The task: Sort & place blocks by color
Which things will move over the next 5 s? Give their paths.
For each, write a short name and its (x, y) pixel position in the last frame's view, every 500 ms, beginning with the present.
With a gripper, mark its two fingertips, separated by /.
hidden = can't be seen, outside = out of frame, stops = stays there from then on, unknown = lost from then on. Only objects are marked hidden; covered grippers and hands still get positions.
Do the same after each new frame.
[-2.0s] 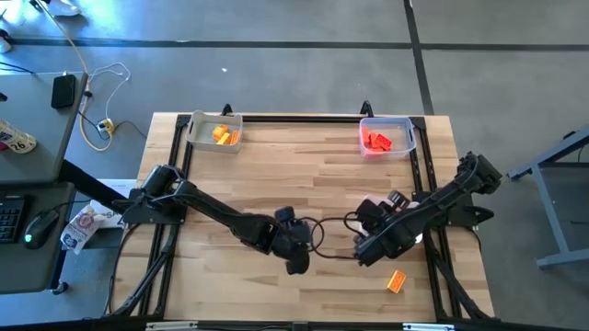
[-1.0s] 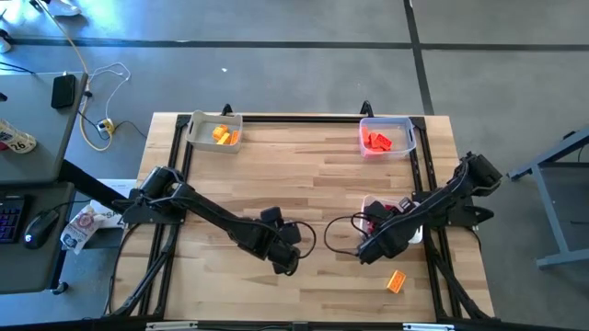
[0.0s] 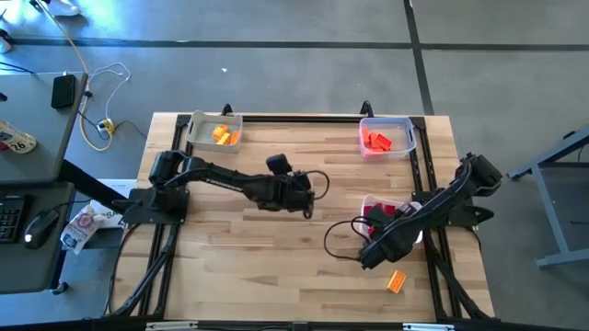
yellow-orange toy block: (397, 281) (397, 281) hidden hidden hidden hidden hidden (372, 272) (358, 257) (348, 249) (339, 243)
robot's left gripper: (291, 167)/(296, 178) (293, 182)/(296, 194) (293, 205)/(296, 217) (292, 216)/(294, 229) (290, 224)/(293, 237) (290, 225)/(292, 238) (290, 225)/(293, 238) (301, 229)/(301, 243) (325, 237)/(324, 251) (332, 241)/(330, 256) (334, 234)/(334, 249)
robot's right gripper: (383, 230)/(395, 220) (384, 254)/(390, 239) (396, 284)/(391, 266) (402, 290)/(393, 274) (400, 290)/(392, 275) (402, 288)/(394, 274) (402, 284)/(399, 278) (382, 279)/(383, 273) (359, 258)/(361, 252) (343, 252)/(344, 246) (336, 245)/(337, 238)

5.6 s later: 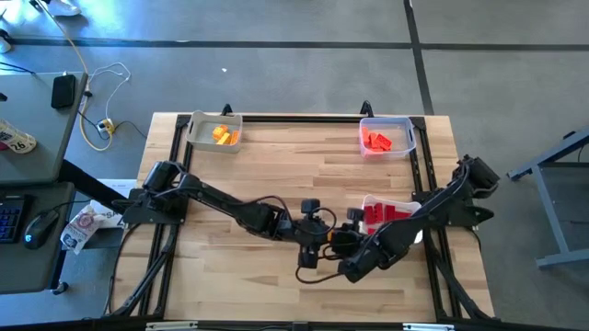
yellow-orange toy block: (329, 236) hidden hidden hidden hidden (228, 136) stops
robot's left gripper: (332, 230)/(331, 238) (324, 218)/(324, 225) (305, 199)/(304, 206) (277, 160)/(278, 167) (248, 134)/(251, 140) (229, 119)/(234, 124) (224, 118)/(233, 125) (239, 124)/(247, 131) (258, 125)/(263, 135) (243, 153)/(246, 164) (232, 166)/(233, 177)
robot's right gripper: (332, 238)/(333, 231) (329, 229)/(331, 218) (327, 218)/(330, 205) (326, 215)/(330, 202) (325, 214)/(329, 201) (325, 214)/(328, 201) (325, 214)/(329, 201) (324, 206)/(327, 193) (329, 170)/(334, 157) (342, 166)/(348, 155) (360, 165)/(366, 154)

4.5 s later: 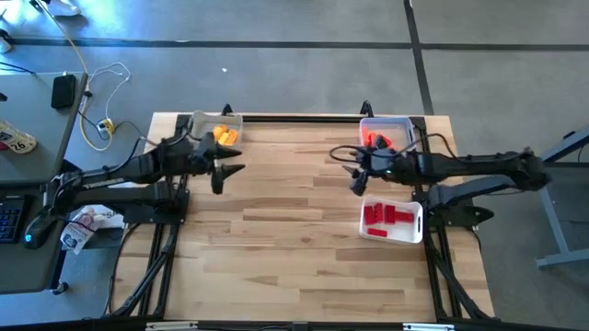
robot's left gripper: (243, 153)/(246, 164) (232, 166)/(233, 177) (233, 180)/(232, 193) stops
robot's right gripper: (342, 166)/(348, 155) (360, 165)/(366, 154) (370, 175)/(374, 163) (368, 190)/(369, 178) (367, 194)/(367, 182) stops

